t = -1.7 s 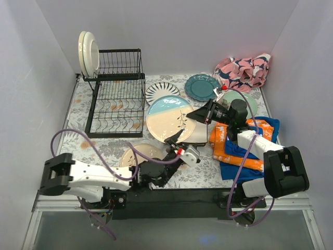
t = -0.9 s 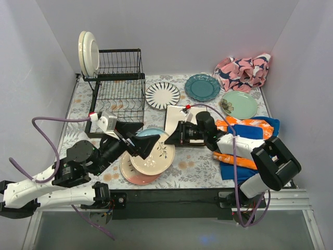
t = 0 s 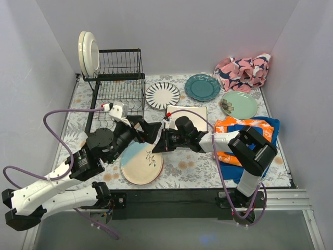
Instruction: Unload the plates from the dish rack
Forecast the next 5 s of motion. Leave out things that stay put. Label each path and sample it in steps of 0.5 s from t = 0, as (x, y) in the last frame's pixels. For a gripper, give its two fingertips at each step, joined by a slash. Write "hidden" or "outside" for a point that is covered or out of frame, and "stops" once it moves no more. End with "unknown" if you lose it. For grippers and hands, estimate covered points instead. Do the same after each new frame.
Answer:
robot's left gripper: (143, 116)/(162, 122) (134, 101)/(152, 103) (127, 105)/(144, 105) (122, 102)/(140, 103) (123, 103)/(140, 104) (107, 61)/(123, 58) (75, 55)/(89, 49) (83, 61)/(95, 56) stops
robot's right gripper: (153, 151)/(153, 151) (153, 151)/(154, 151) (156, 152)/(158, 152) (156, 152)/(160, 152) (155, 151)/(161, 149) (160, 154)/(169, 146) (162, 156)/(169, 147) stops

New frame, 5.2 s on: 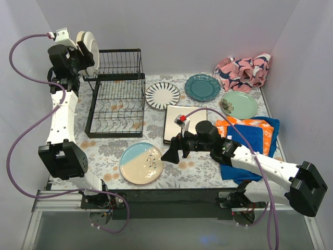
white watermelon-pattern plate: (91, 54) (92, 54) (92, 54) (92, 54) (92, 54) (93, 53) (94, 52) (96, 51) (102, 51) (115, 52) (124, 61)
robot's left gripper: (80, 57)/(91, 54) (84, 56)/(95, 54) (86, 57)/(97, 55) (87, 57)/(95, 55) (89, 58)/(93, 57) (91, 57)/(95, 56) (92, 52)/(96, 52) (96, 49)/(99, 50) (104, 47)/(107, 48) (115, 49)/(118, 50) (123, 52)/(126, 54)
robot's right gripper: (161, 158)/(169, 149) (161, 159)/(169, 149) (161, 159)/(169, 149) (161, 159)/(169, 149) (161, 159)/(169, 149) (161, 159)/(169, 149) (161, 158)/(169, 149) (161, 159)/(169, 150) (161, 159)/(169, 150) (161, 158)/(169, 150) (169, 144)/(179, 140)

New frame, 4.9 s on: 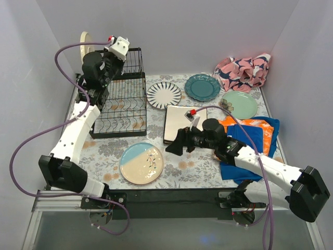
white watermelon-pattern plate: (121, 58) (140, 72) (157, 94) (170, 113) (178, 129) (179, 133) (179, 136) (178, 133) (180, 122) (185, 100) (185, 86)
robot's left gripper: (122, 52)/(125, 53) (145, 69)/(148, 71) (170, 104)/(172, 106) (190, 128)/(191, 130) (191, 140)/(191, 142) (194, 144)/(194, 146) (192, 146)/(192, 148) (191, 147)/(191, 151) (190, 142)/(195, 153) (178, 120)/(192, 134) (159, 120)/(174, 130)
robot's right gripper: (166, 148)/(175, 143) (189, 121)/(198, 122) (200, 115)/(208, 118) (208, 112)/(216, 116) (205, 117)/(212, 118) (197, 125)/(203, 125) (194, 129)/(196, 129) (193, 133)/(193, 133) (194, 127)/(194, 127) (204, 94)/(204, 94) (201, 83)/(201, 83)

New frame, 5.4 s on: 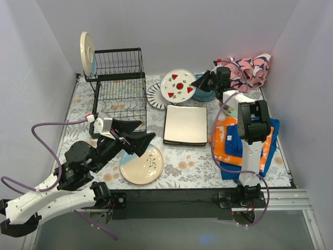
white watermelon-pattern plate: (178, 86) (170, 85) (165, 89) (164, 90) (164, 92) stops
robot's left gripper: (143, 121)/(156, 132) (143, 124)/(156, 135) (140, 124)/(154, 134) (140, 123)/(154, 134) (140, 123)/(154, 134) (139, 123)/(153, 134) (139, 123)/(153, 134) (139, 123)/(153, 134) (139, 123)/(154, 134) (140, 123)/(154, 133) (149, 115)/(165, 125)
robot's right gripper: (193, 84)/(193, 84) (184, 83)/(184, 83) (179, 86)/(179, 86) (178, 88)/(178, 88) (177, 92)/(179, 93) (177, 92)/(180, 94) (179, 92)/(181, 93) (180, 93)/(183, 93) (181, 93)/(181, 93) (181, 92)/(181, 93) (178, 80)/(190, 84)

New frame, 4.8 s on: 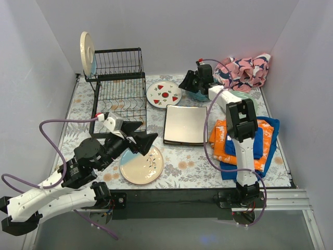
robot's left gripper: (143, 122)/(158, 132) (153, 89)/(173, 97) (103, 56)/(120, 54) (74, 49)/(88, 44) (77, 54)/(89, 49) (80, 58)/(89, 56) (82, 60)/(90, 59) (85, 62)/(88, 61) (86, 61)/(88, 61) (87, 60)/(90, 60) (87, 57)/(89, 57)
robot's right gripper: (180, 86)/(185, 88) (184, 97)/(196, 99) (188, 129)/(199, 128) stops

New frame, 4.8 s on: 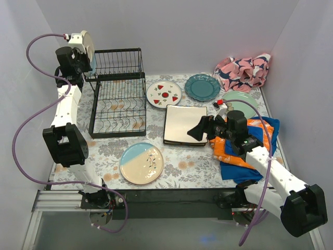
blue and cream plate: (88, 54) (88, 51) (94, 38) (135, 47) (169, 92) (171, 111) (173, 119) (179, 126) (181, 131) (179, 132) (177, 130)
robot's left gripper: (87, 59)/(90, 59) (87, 57)/(90, 57) (91, 43)/(94, 43) (131, 54)/(134, 56) (163, 97)/(165, 99) (168, 116)/(169, 118) (169, 124)/(170, 125) (177, 130)/(178, 132) (180, 136)/(180, 138) (180, 136)/(180, 141) (179, 135)/(186, 143)
robot's right gripper: (188, 132)/(199, 129) (188, 131)/(199, 128) (188, 132)/(199, 129) (188, 130)/(199, 128) (195, 115)/(206, 117) (205, 107)/(216, 111) (204, 104)/(214, 107) (195, 120)/(206, 122) (194, 131)/(197, 132) (193, 129)/(193, 129) (193, 119)/(193, 120)

